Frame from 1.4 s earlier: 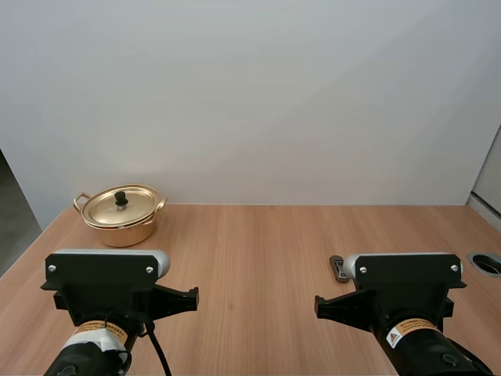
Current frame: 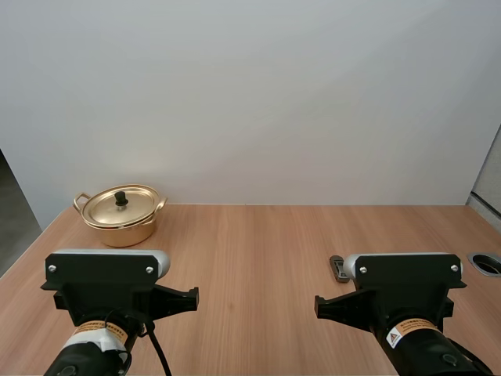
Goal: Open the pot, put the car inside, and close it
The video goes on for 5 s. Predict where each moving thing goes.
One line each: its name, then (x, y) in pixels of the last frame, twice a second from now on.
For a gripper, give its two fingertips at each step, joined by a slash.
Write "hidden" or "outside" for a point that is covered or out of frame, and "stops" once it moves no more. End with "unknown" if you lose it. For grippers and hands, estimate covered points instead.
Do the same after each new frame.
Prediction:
robot's left gripper: (149, 261)/(149, 261) (149, 261)/(149, 261) (149, 261)/(149, 261) (142, 232)/(142, 232) (103, 222)/(103, 222) (87, 217)/(87, 217) (57, 129)/(57, 129) (71, 123)/(72, 123) (81, 168)/(118, 173) (86, 165)/(120, 172) (97, 187)/(128, 193)
robot's right gripper: (360, 275)/(360, 275) (360, 275)/(360, 275) (359, 274)/(359, 274) (361, 271)/(361, 271) (402, 204)/(402, 204) (408, 192)/(408, 192) (410, 201)/(410, 201) (410, 203)/(410, 203) (410, 204)/(410, 204) (415, 207)/(415, 207) (424, 208)/(424, 208)

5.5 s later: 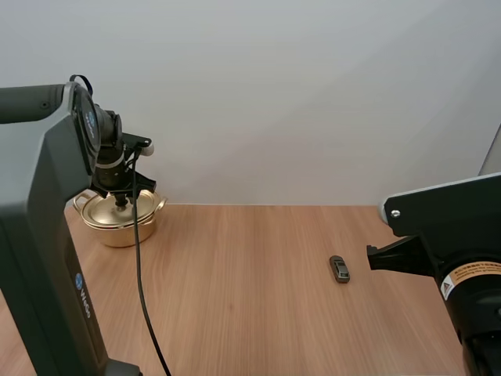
gold pot lid with black knob: (121, 206) (124, 190) (110, 92) (99, 28) (90, 15) (82, 3) (81, 0) (80, 0) (79, 0) (75, 0) hidden
small grey toy car: (339, 269) (339, 269) (339, 269) (339, 269) (339, 269) (339, 269) (339, 269) (339, 269) (339, 269) (335, 255) (283, 165)
robot's left gripper: (103, 192)/(131, 198) (116, 186)/(129, 188) (97, 94)/(114, 95) outside outside outside outside outside outside outside outside
robot's right gripper: (435, 210)/(435, 210) (435, 208)/(435, 208) (396, 205)/(396, 205) (379, 185)/(382, 185) (346, 206)/(377, 202) (323, 223)/(352, 220) (322, 244)/(349, 239) (323, 260)/(351, 254) (324, 271)/(349, 266) (327, 255)/(340, 249) (273, 172)/(285, 165)

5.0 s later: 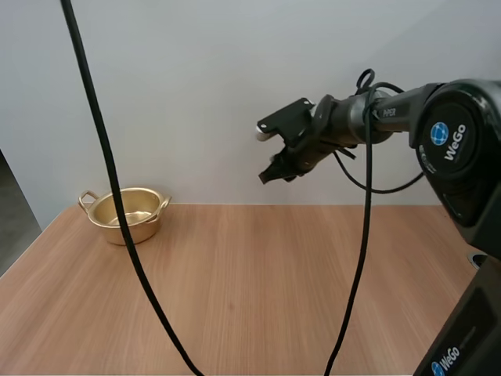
gold pot lid with black knob: hidden hidden hidden hidden hidden (76, 110) (104, 166) (122, 201) (124, 202) stops
small grey toy car: (283, 165) (163, 171) (132, 201) (138, 206) (144, 211) (147, 214) hidden hidden hidden hidden hidden
robot's left gripper: outside outside outside outside outside (78, 120)/(97, 123) (102, 162)/(117, 164) (114, 195)/(127, 196) (115, 197)/(132, 199) (104, 138)/(141, 140) (122, 140)/(163, 137)
robot's right gripper: (273, 172)/(285, 165) (152, 166)/(165, 158) (125, 203)/(137, 195) (123, 206)/(138, 196) (146, 187)/(147, 186) (247, 140)/(247, 140) (276, 97)/(276, 97) (302, 67)/(302, 67) (302, 68)/(302, 68) (328, 53)/(328, 53) (366, 25)/(366, 25)

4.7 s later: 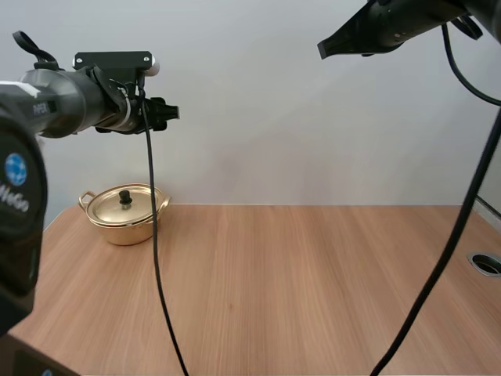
robot's left gripper: (119, 116)/(157, 116) (126, 176)/(170, 176) (124, 244)/(170, 250) (115, 243)/(168, 248) (110, 244)/(164, 245) (112, 244)/(163, 245) (132, 245)/(132, 245) (132, 245)/(132, 245) (132, 245)/(132, 245) (133, 244)/(133, 244) (139, 246)/(139, 246)
robot's right gripper: (352, 41)/(352, 41) (382, 36)/(382, 36) (423, 70)/(423, 70) (378, 230)/(378, 230) (355, 274)/(355, 274) (352, 276)/(352, 276) (346, 276)/(346, 276) (351, 271)/(351, 271) (368, 267)/(368, 267) (380, 276)/(380, 276) (380, 276)/(380, 276)

